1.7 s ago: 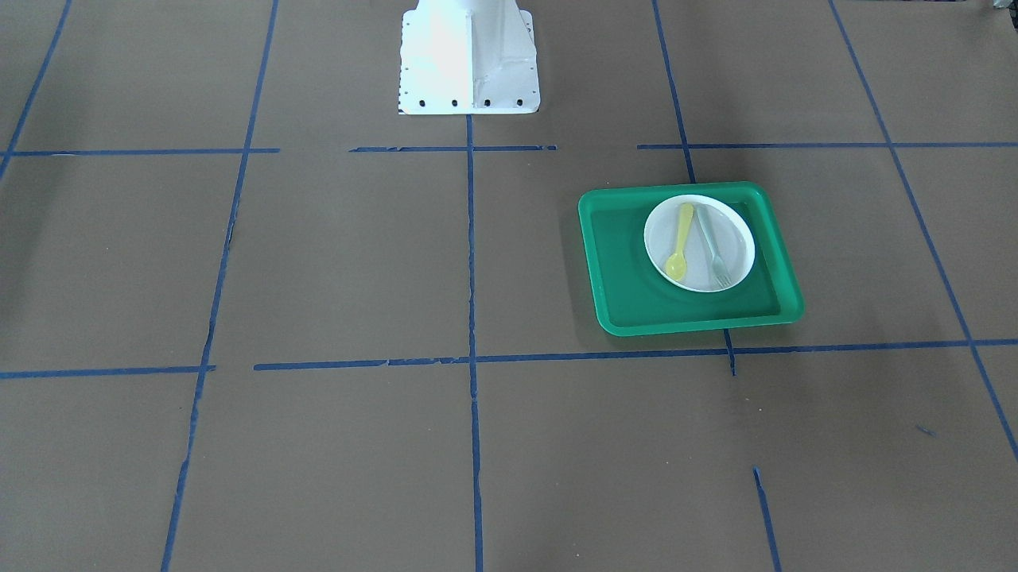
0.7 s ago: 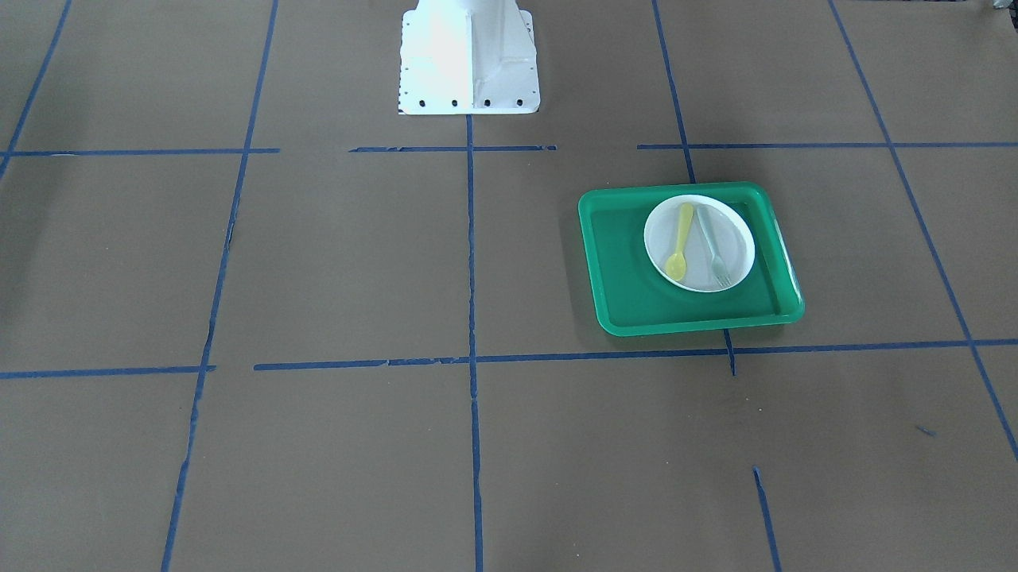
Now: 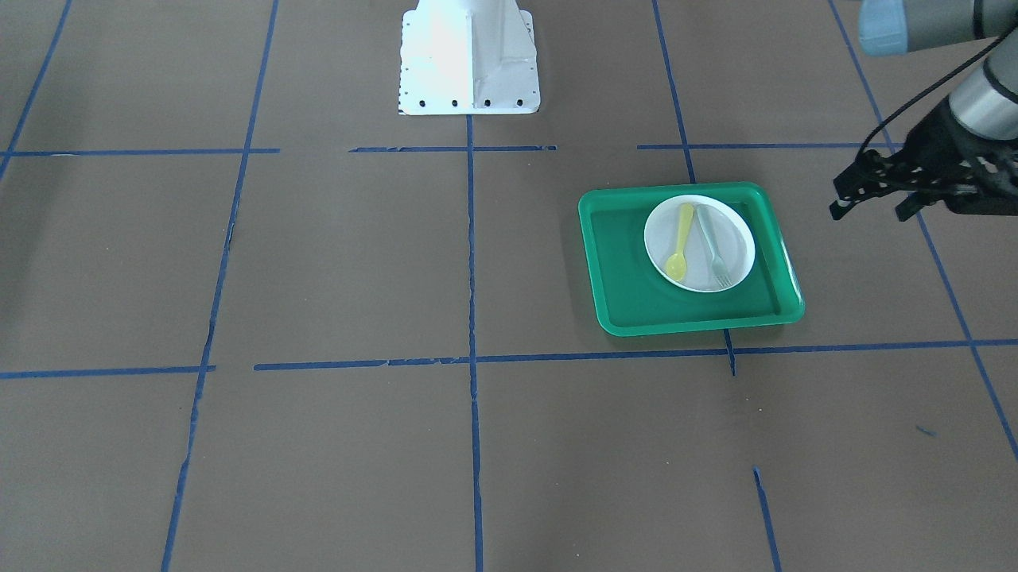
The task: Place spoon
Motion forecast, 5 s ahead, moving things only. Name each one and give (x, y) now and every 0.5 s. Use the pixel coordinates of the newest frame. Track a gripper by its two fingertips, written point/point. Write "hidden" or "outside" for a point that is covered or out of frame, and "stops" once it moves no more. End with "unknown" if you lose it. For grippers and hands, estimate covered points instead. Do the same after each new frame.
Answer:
robot's left gripper: (900, 221)/(836, 218) (776, 231)/(717, 233) (724, 257)/(680, 259) (704, 255)/(666, 256) (697, 251)/(660, 252) (697, 251)/(660, 252) (695, 252)/(662, 253) (686, 253)/(670, 253) (682, 252)/(673, 253) (682, 252)/(673, 252) (686, 244)/(678, 244)

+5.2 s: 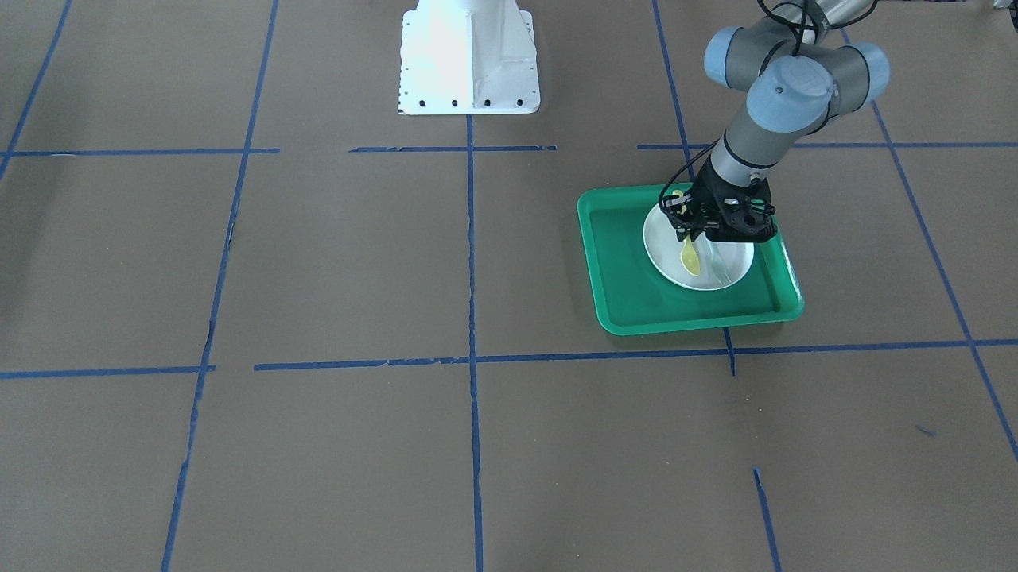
yellow plastic spoon: (686, 234) (680, 232) (674, 231) (646, 240) (630, 246) (625, 249) stops
robot's left gripper: (694, 241)/(685, 241) (714, 230)/(704, 230) (675, 239)/(666, 239) (638, 247)/(629, 247) (630, 257)/(621, 258) (625, 256)/(617, 257) (630, 255)/(610, 256) (646, 252)/(610, 253) (708, 239)/(647, 236) (854, 264)/(777, 252) outside/(972, 254)

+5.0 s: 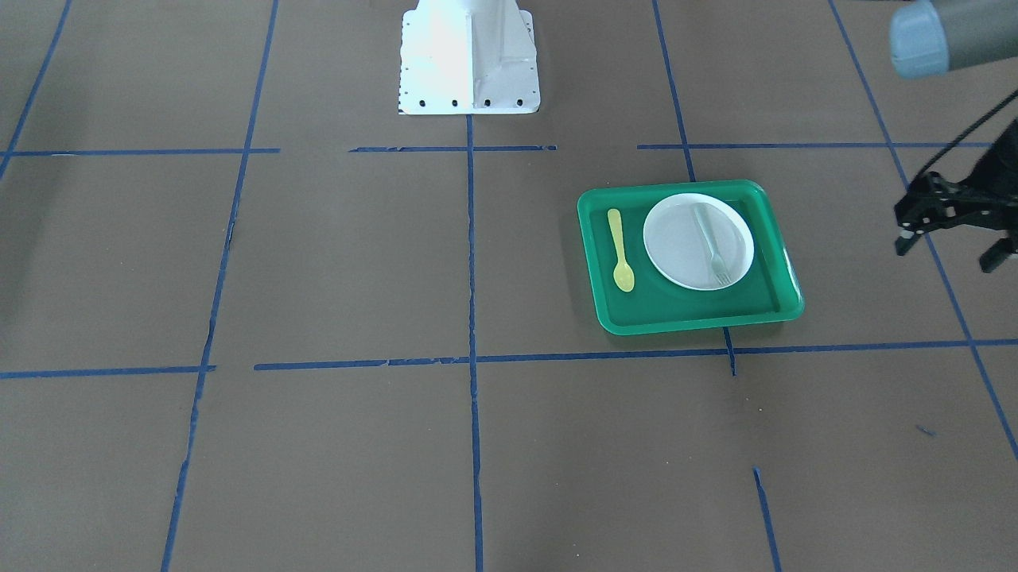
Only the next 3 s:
robot's left gripper: outside/(989, 251) outside outside stops

